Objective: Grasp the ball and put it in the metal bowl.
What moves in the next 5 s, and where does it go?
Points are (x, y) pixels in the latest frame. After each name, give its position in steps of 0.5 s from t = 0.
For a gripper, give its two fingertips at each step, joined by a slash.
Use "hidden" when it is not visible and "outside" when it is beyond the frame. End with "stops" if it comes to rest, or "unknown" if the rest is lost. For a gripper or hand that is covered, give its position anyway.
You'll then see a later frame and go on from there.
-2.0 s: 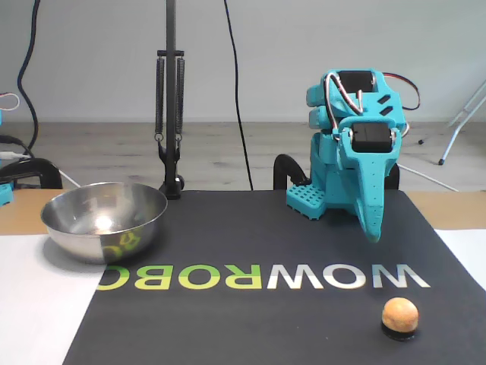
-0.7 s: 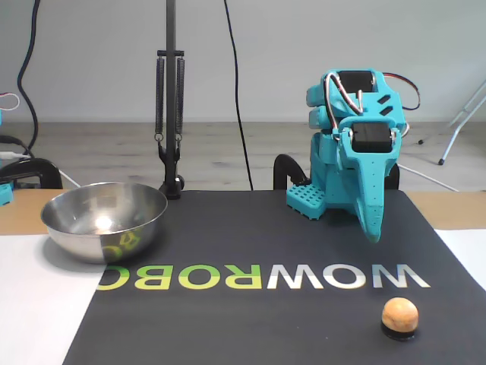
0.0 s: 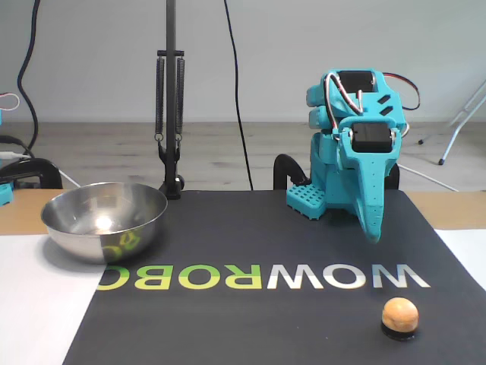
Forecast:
gripper: (373, 236)/(373, 236) (373, 236)/(373, 236) (373, 236)/(373, 236) (373, 236)/(373, 236) (373, 236)/(373, 236) (374, 225)/(374, 225) (372, 201)/(372, 201) (378, 151)/(378, 151) (408, 183)/(408, 183) (409, 194)/(409, 194) (409, 205)/(409, 205)

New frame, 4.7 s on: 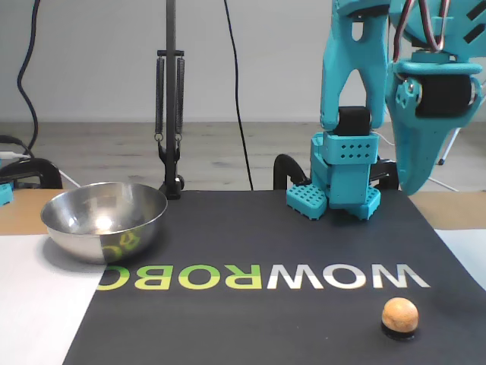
gripper: (409, 194)/(409, 194) (411, 214)/(411, 214) (409, 218)/(409, 218) (406, 220)/(406, 220) (404, 230)/(404, 230) (411, 239)/(411, 239) (407, 254)/(407, 254) (410, 256)/(410, 256) (407, 264)/(407, 264) (410, 277)/(428, 284) (409, 296)/(427, 303)

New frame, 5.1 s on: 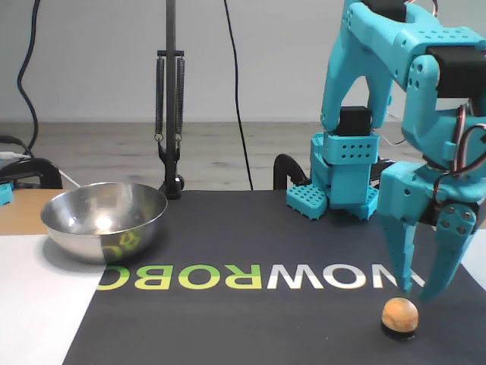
gripper: (409, 296)/(427, 303) (404, 289)/(422, 296) (405, 289)/(423, 297) (405, 289)/(423, 297) (405, 290)/(430, 300) (405, 290)/(449, 308) (393, 290)/(436, 310) (388, 289)/(432, 310) (387, 289)/(438, 313) stops

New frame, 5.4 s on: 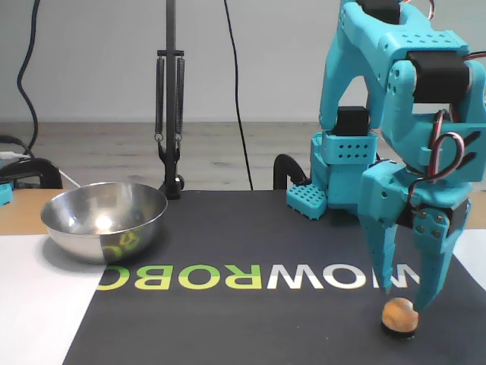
orange ball with black base: (399, 318) (396, 316) (396, 316) (396, 316) (396, 316) (396, 316) (396, 316) (394, 310) (391, 295) (394, 260) (380, 224)
gripper: (389, 294)/(441, 318) (386, 299)/(438, 325) (386, 299)/(438, 325) (386, 299)/(438, 325) (385, 302)/(436, 329) (384, 305)/(435, 332) (385, 306)/(432, 330) (385, 306)/(426, 327) (382, 294)/(422, 315) (384, 248)/(426, 265) (380, 216)/(415, 230)

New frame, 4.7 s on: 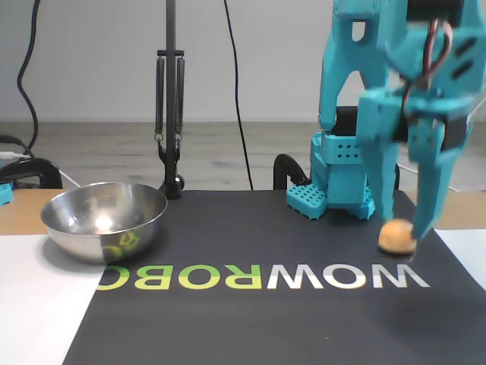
orange ball with black base: (397, 240) (368, 214) (328, 206) (280, 202) (235, 191) (191, 179) (146, 167) (121, 191) (109, 200) stops
gripper: (389, 230)/(431, 245) (367, 209)/(392, 223) (330, 196)/(341, 208) (291, 193)/(281, 203) (226, 180)/(199, 186) (180, 162)/(145, 164) (155, 164)/(119, 163) (128, 191)/(92, 189) (118, 196)/(81, 193) (118, 195)/(81, 192) (117, 194)/(75, 190)

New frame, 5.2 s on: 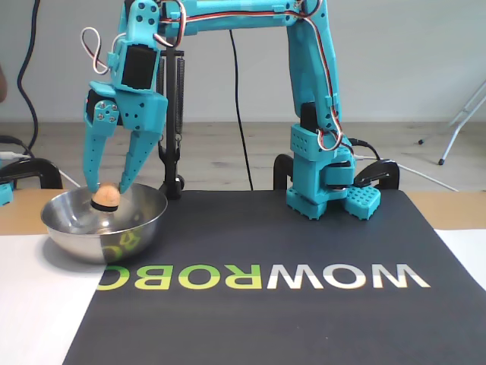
orange ball with black base: (106, 198) (106, 198) (101, 213) (94, 232) (91, 236) stops
gripper: (117, 194)/(75, 190) (117, 194)/(74, 190) (117, 194)/(74, 190) (118, 192)/(60, 188) (117, 190)/(56, 184) (116, 191)/(102, 190) (117, 189)/(116, 189) (140, 176)/(140, 176) (208, 180)/(208, 180) (302, 200)/(302, 200) (385, 224)/(385, 224)

